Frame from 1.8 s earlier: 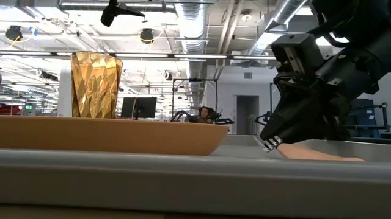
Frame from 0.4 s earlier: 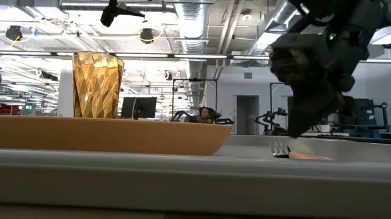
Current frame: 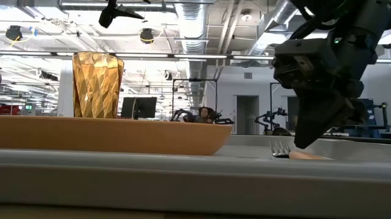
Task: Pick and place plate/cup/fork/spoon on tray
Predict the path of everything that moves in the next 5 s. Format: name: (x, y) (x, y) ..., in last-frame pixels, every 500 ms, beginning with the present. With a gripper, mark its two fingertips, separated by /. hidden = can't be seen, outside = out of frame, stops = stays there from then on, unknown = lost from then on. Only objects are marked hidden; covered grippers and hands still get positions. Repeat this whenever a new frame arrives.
fork with peach handle: (296, 153) (296, 153) (287, 155) (281, 155) stops
orange plate: (110, 136) (110, 136) (103, 136) (100, 137) stops
gold faceted cup: (97, 95) (97, 95) (91, 95) stops
robot's left gripper: (144, 18)/(150, 5) (143, 19)/(149, 6) (143, 19)/(149, 6) (143, 19)/(149, 6) (143, 19)/(149, 6) (143, 19)/(149, 6) (144, 66)/(154, 60) (152, 119)/(163, 115) (153, 140)/(165, 137) (155, 140)/(156, 140) (166, 122)/(166, 122)
robot's right gripper: (297, 145)/(298, 146) (292, 146)/(293, 147) (283, 153)/(285, 154) (274, 149)/(276, 150) (272, 146)/(274, 148) (243, 94)/(247, 99) (225, 68)/(234, 79) (279, 29)/(287, 40) (285, 24)/(292, 36) (285, 21)/(291, 32) (275, 40)/(282, 47)

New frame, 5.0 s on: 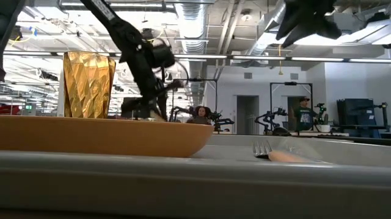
robot's left gripper: (166, 122)/(166, 122) (170, 111)/(170, 111) (175, 109)/(184, 106) (177, 135)/(185, 133) (182, 138)/(189, 138) (184, 143)/(186, 143) (199, 127)/(199, 126) (237, 43)/(238, 41) outside outside outside
robot's right gripper: (275, 40)/(282, 47) (258, 70)/(265, 75) (292, 61)/(299, 66) (298, 59)/(305, 65) (301, 61)/(308, 66) (300, 61)/(308, 66) (293, 60)/(299, 64) (296, 12)/(297, 19) outside outside outside

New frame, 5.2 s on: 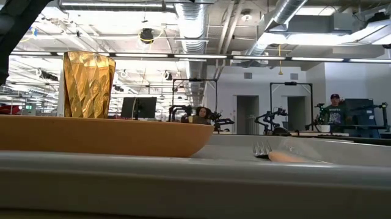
spoon with wooden handle: hidden hidden hidden hidden (275, 20) (300, 61) (324, 100) (327, 132) (333, 140) (324, 149) (305, 152)
robot's left gripper: outside outside outside outside (219, 0)/outside outside outside outside outside outside outside
robot's right gripper: outside outside outside outside (289, 15)/(289, 15) (276, 54)/(276, 54) (281, 86)/(281, 87) (290, 103)/(290, 104) (301, 121)/(301, 123) (301, 122)/(303, 130) (282, 96)/(283, 105)

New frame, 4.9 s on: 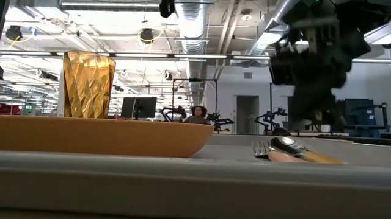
robot's left gripper: outside outside outside outside outside (104, 13)/(99, 4) (104, 35)/(102, 29) (107, 47)/(107, 41) (110, 46)/(109, 41) (108, 43)/(107, 36) (108, 49)/(107, 42)
robot's right gripper: (291, 114)/(292, 122) (267, 7)/(265, 16) outside outside outside outside (331, 1)/(324, 9) (332, 3)/(325, 11) (333, 2)/(326, 10) (329, 15)/(323, 22) (326, 27)/(320, 34)

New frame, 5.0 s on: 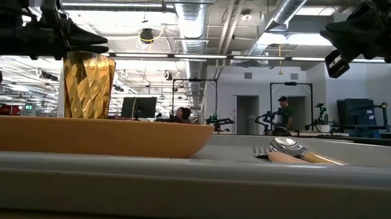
fork with peach handle: (280, 155) (280, 155) (280, 155) (280, 155) (280, 155) (280, 155) (276, 156) (271, 156) (266, 158) (271, 156) (277, 151)
spoon with wooden handle: (307, 152) (307, 152) (307, 152) (307, 152) (307, 152) (306, 152) (302, 152) (297, 153) (294, 154) (298, 153) (301, 149)
gray tray: (195, 173) (195, 173) (195, 173) (195, 173) (195, 173) (195, 173) (193, 173) (190, 174) (187, 176) (191, 174) (197, 167)
orange plate: (99, 137) (99, 137) (99, 137) (99, 137) (99, 137) (99, 137) (96, 137) (93, 138) (89, 138) (94, 137) (105, 135)
gold faceted cup: (89, 95) (89, 95) (89, 95) (89, 95) (89, 95) (88, 95) (86, 95) (83, 94) (79, 94) (83, 94) (92, 95)
robot's left gripper: (108, 49)/(107, 43) (108, 58)/(107, 52) (108, 58)/(107, 52) (108, 46)/(107, 40) (98, 10)/(95, 2) (100, 9)/(96, 0) (101, 15)/(99, 7) stops
robot's right gripper: (326, 28)/(321, 35) (327, 46)/(321, 52) (327, 47)/(321, 53) outside outside/(297, 2) (282, 14)/(281, 23) (288, 88)/(288, 89) (292, 140)/(292, 140) (278, 128)/(278, 128) (278, 140)/(278, 140) (276, 142)/(276, 142)

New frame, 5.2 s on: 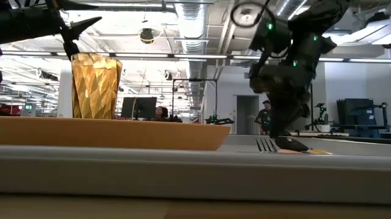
robot's left gripper: (102, 17)/(99, 9) (105, 27)/(103, 19) (108, 45)/(107, 38) (107, 60)/(107, 53) stops
robot's right gripper: (272, 138)/(272, 139) (260, 47)/(260, 49) (305, 20)/(303, 23) (311, 44)/(310, 47) (309, 52)/(308, 54) stops

